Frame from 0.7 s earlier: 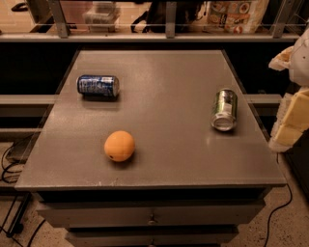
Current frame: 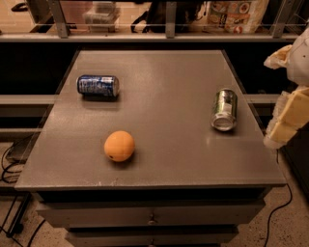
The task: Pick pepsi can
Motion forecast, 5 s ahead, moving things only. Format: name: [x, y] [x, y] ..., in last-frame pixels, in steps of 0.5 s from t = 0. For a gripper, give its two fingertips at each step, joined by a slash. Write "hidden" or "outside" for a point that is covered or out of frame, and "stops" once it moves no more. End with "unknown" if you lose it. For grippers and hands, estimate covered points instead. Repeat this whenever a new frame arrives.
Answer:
robot gripper: [269, 144]/[265, 64] [245, 129]/[242, 52] [215, 115]/[216, 43] [209, 113]/[211, 44] [189, 110]/[193, 45] [164, 104]/[169, 45] [141, 98]/[149, 44] [136, 96]/[145, 44] [131, 95]/[141, 45] [117, 100]/[126, 51] [104, 103]/[113, 57]

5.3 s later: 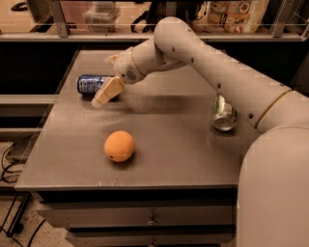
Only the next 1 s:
robot gripper: [96, 105]/[105, 60] [90, 102]/[99, 69] [90, 97]/[96, 73]

